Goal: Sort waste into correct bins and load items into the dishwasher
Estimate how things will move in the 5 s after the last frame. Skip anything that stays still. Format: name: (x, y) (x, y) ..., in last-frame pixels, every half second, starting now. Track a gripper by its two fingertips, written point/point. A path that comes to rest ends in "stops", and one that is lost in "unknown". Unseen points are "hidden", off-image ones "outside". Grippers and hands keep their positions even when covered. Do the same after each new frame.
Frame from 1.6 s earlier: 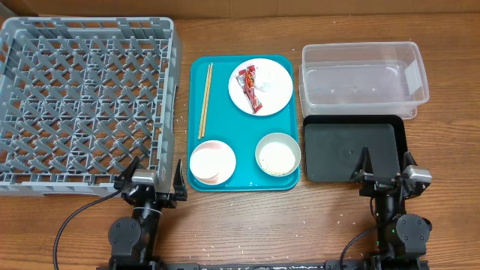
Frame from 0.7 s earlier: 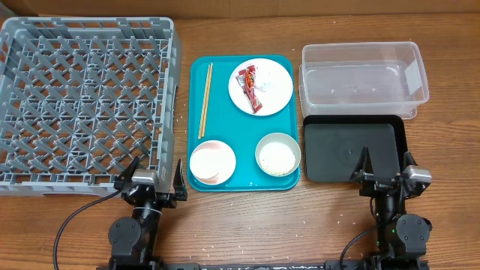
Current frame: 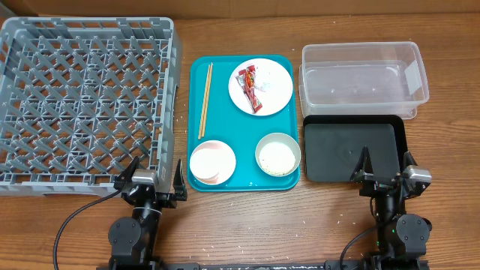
white cup: (208, 162) (208, 162) (208, 162) (208, 162) (208, 162) (208, 162) (208, 162) (212, 158) (232, 136) (252, 114) (258, 108)
robot's left gripper: (139, 157)/(179, 160) (139, 157)/(179, 160) (139, 157)/(179, 160) (139, 157)/(179, 160) (139, 157)/(179, 160) (156, 152)/(195, 164) (142, 129)/(187, 141) (119, 136)/(163, 123) (103, 151)/(148, 134) (137, 123)/(179, 115) (234, 106)/(231, 125)
robot's right gripper: (366, 148)/(406, 154) (366, 148)/(406, 154) (366, 148)/(406, 154) (366, 148)/(406, 154) (366, 148)/(406, 154) (343, 154)/(382, 146) (344, 144)/(379, 135) (256, 133)/(285, 133) (212, 165)/(226, 160) (254, 116)/(254, 116) (275, 104)/(275, 103)

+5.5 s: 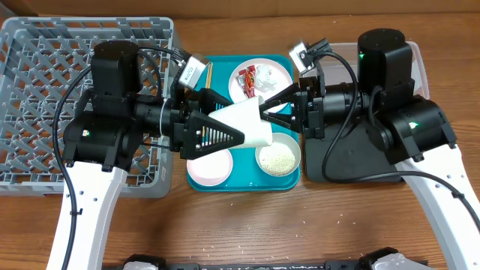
white cup: (241, 124) (249, 117) (249, 117) (233, 120) (151, 135) (101, 159) (116, 170) stops
red snack wrapper: (249, 89) (249, 89) (249, 89) (249, 89) (249, 89) (249, 89) (249, 89) (249, 89) (257, 71) (287, 60) (314, 83)
robot's left gripper: (247, 116)/(242, 137) (247, 113)/(243, 134) (244, 108)/(241, 126) (244, 112)/(241, 126) (164, 118)/(178, 110) (86, 168)/(107, 151) (92, 158)/(126, 132) (107, 133)/(152, 122) (107, 137)/(153, 127) (110, 135)/(154, 123) (112, 131)/(155, 117)
robot's right gripper: (259, 112)/(259, 112) (267, 108)/(267, 108) (267, 109)/(267, 109) (267, 110)/(267, 107) (305, 106)/(316, 100) (296, 128)/(324, 132) (287, 134)/(319, 135) (240, 98)/(265, 91) (251, 104)/(251, 104) (322, 65)/(322, 65) (276, 70)/(297, 66)

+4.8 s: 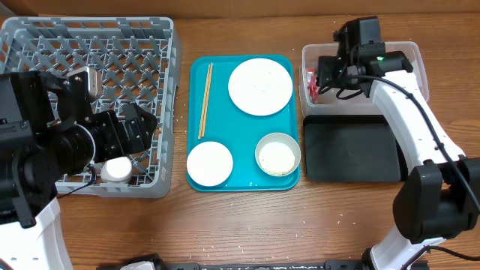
crumpled white tissue: (264, 77) hidden (259, 59) (333, 89) (337, 83) stops
pale grey bowl: (278, 154) (278, 154) (278, 154) (278, 154) (278, 154) (278, 154) (278, 152) (317, 124) (339, 129) (347, 131) (335, 131)
white rice: (277, 158) (277, 158) (277, 158) (277, 158) (277, 158) (278, 158) (277, 155) (322, 133) (340, 151) (348, 158) (348, 158)
robot's left gripper: (111, 132)/(155, 119) (115, 136)/(157, 122) (115, 138)/(157, 123) (119, 137)/(160, 123) (90, 160)/(140, 145) (86, 161)/(136, 144) stops
robot's right gripper: (315, 75)/(335, 76) (246, 91)/(269, 79) (264, 73)/(265, 73) (320, 80)/(343, 81) (262, 142)/(284, 136) (257, 156)/(261, 156) (257, 155)/(257, 155) (307, 118)/(307, 118) (354, 125)/(354, 125) (353, 126)/(353, 126) (341, 126)/(341, 126)

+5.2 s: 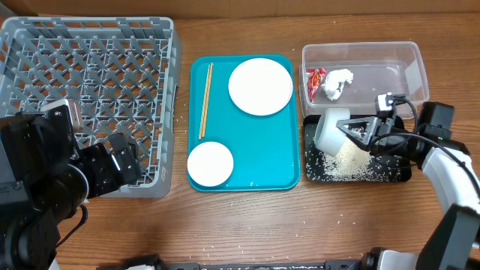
pale grey bowl: (331, 131) (274, 147) (266, 149) stops
robot's left gripper: (85, 161)/(136, 144) (85, 161)/(136, 144) (85, 158)/(135, 141) (85, 159)/(135, 141) (85, 159)/(135, 141) (85, 159)/(135, 140) (87, 158)/(137, 139) (184, 94)/(211, 90) (203, 108)/(214, 107) stops
robot's right gripper: (334, 125)/(334, 126) (250, 156)/(250, 156) (239, 141)/(268, 127) (302, 144)/(345, 121) (370, 148)/(415, 149) (358, 148)/(398, 149) (356, 150)/(395, 152) stops

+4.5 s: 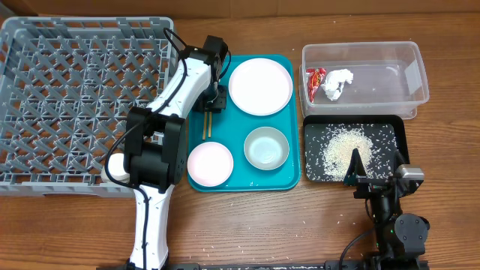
wooden chopstick: (206, 102) (201, 92) (196, 83) (192, 75) hidden hidden (155, 98) stops
wooden chopstick: (211, 100) (209, 101) (208, 101) (207, 102) (207, 102) (207, 102) (207, 102) (184, 100) (161, 98) (156, 98) (155, 98)
robot's left gripper: (205, 109)/(215, 110) (204, 105)/(215, 106) (215, 111)/(222, 111) (165, 80)/(165, 80) (146, 102)/(154, 103) (189, 91)/(202, 91) (206, 117)/(207, 117) (153, 87)/(153, 87) (149, 103)/(166, 104) (211, 131)/(250, 133) (245, 147)/(246, 147)

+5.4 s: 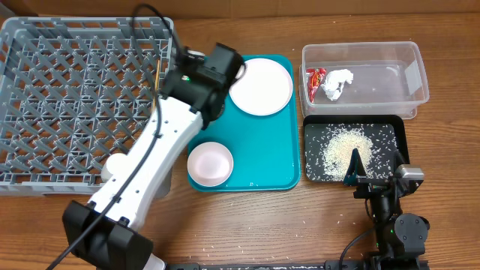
white cup: (116, 170) hidden hidden hidden hidden hidden (106, 173) (106, 173) (106, 173) (106, 173) hidden
pale grey bowl: hidden (113, 84) (116, 84) (121, 85) (111, 88) (121, 93) (149, 106) (149, 106) (149, 106) hidden (149, 106)
small pink dish: (210, 164) (210, 164) (210, 164) (210, 164) (210, 164) (210, 164) (210, 164) (210, 164) (212, 165) (140, 104) (79, 86)
robot's left gripper: (176, 101)/(176, 101) (95, 86)/(96, 86) (124, 82)/(130, 84) (110, 83)/(110, 83) (92, 90)/(92, 90) (107, 91)/(109, 91) (141, 94)/(171, 95) (187, 165)/(205, 162) (192, 171)/(192, 171) (103, 92)/(103, 92) (77, 95)/(78, 95)

